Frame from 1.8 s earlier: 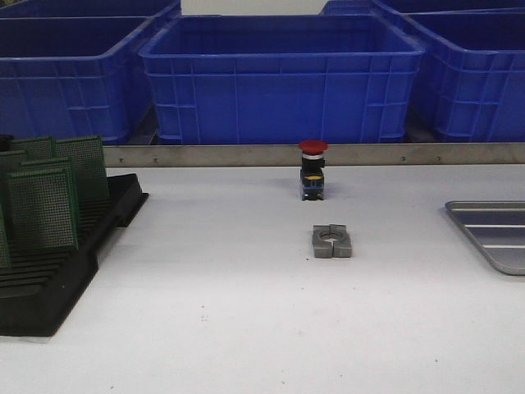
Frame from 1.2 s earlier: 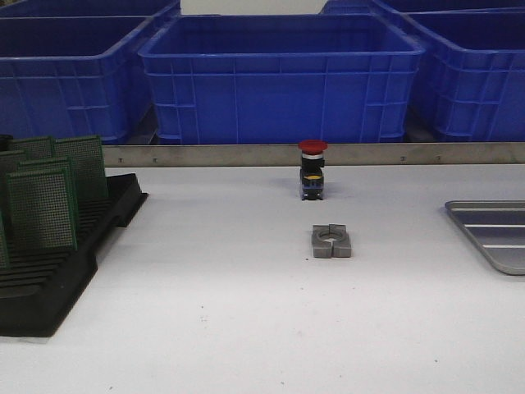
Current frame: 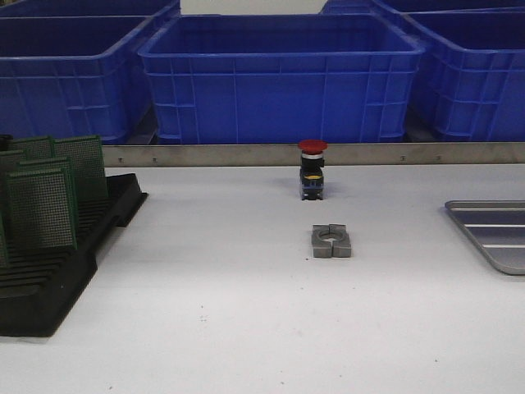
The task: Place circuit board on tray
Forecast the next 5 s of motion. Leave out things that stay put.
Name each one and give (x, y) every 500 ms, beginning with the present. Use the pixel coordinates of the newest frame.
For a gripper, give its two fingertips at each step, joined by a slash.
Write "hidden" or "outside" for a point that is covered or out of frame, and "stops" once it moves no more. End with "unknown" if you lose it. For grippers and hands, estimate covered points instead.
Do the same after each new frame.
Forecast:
green perforated circuit board: (2, 234) (2, 234) (2, 234) (1, 244) (6, 220) (94, 154) (234, 78) (262, 63) stops
robot's left gripper: outside outside outside outside outside (136, 122)/(135, 122) (259, 26)/(259, 25) (270, 22)/(270, 22) stops
robot's right gripper: outside outside outside outside outside outside outside outside outside outside (492, 20)/outside

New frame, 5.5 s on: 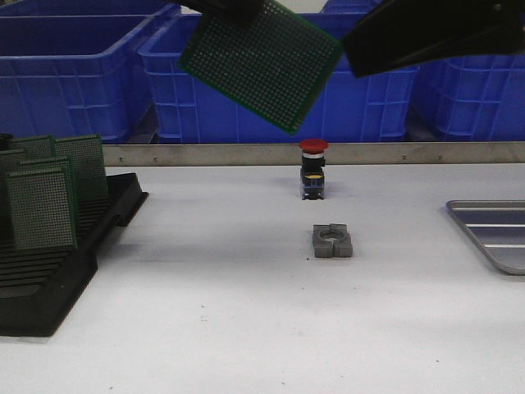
green perforated circuit board: (262, 63) (260, 62) (257, 58) (372, 95) (484, 161) (509, 230) (510, 243) stops
green perforated circuit board: (43, 209) (43, 209) (43, 209) (43, 209) (43, 209) (43, 209) (43, 209) (43, 209) (43, 209) (66, 161) (108, 117)
robot's left gripper: (270, 22)/(270, 21) (270, 22)/(270, 21) (268, 29)/(274, 9) outside outside outside (86, 102)/(75, 124) (54, 142)/(34, 171) (70, 202)/(52, 230) (53, 222)/(52, 224) (130, 128)/(130, 129)
robot's right gripper: (326, 56)/(343, 47) (255, 66)/(266, 66) (257, 64)/(257, 64) (359, 95)/(360, 96) (515, 168)/(517, 168) (517, 200)/outside (514, 192)/outside (505, 190)/outside (502, 189)/outside (497, 189)/outside (412, 145)/(457, 159)

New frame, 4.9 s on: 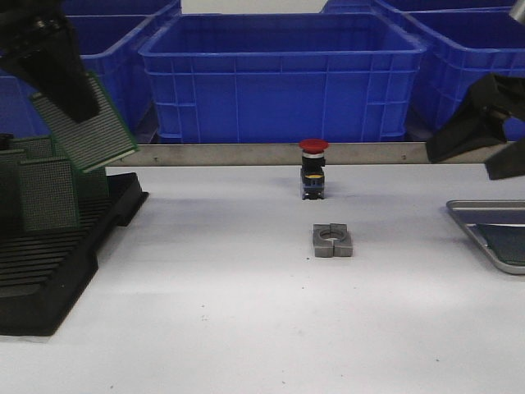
green perforated circuit board: (84, 122) (200, 96) (239, 93) (253, 102) (261, 114) (327, 149) (421, 175) (493, 188) (500, 219) (501, 226) (501, 226)
robot's left gripper: (104, 136)/(103, 136) (217, 103)/(217, 103) (268, 97)/(268, 97) (268, 97)/(268, 97) (269, 92)/(270, 98) (270, 88)/(274, 96) (270, 88)/(274, 96) (270, 88)/(274, 96) (270, 88)/(274, 96) (246, 98)/(247, 98) (142, 55)/(142, 55)
robot's right gripper: (438, 163)/(490, 182) (303, 168)/(322, 149) (250, 126)/(279, 117) (260, 116)/(261, 115) (260, 115)/(261, 115) (317, 185)/(318, 185) (466, 170)/(467, 170) (511, 202)/(512, 202) (494, 193)/outside (523, 164)/(523, 164) (507, 78)/(507, 78)

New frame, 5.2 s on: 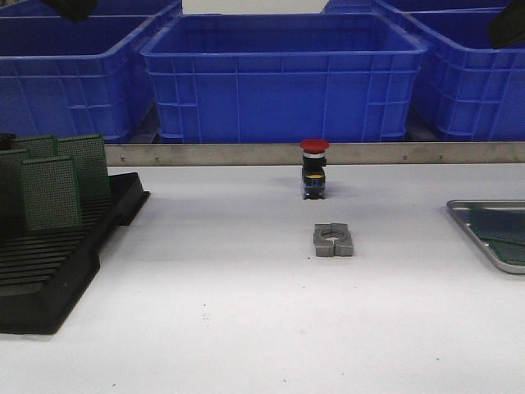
robot's left gripper: (96, 23)/(96, 23) outside outside outside outside outside outside outside stops
robot's right gripper: (497, 35)/(497, 35) outside outside outside outside outside outside outside outside outside outside

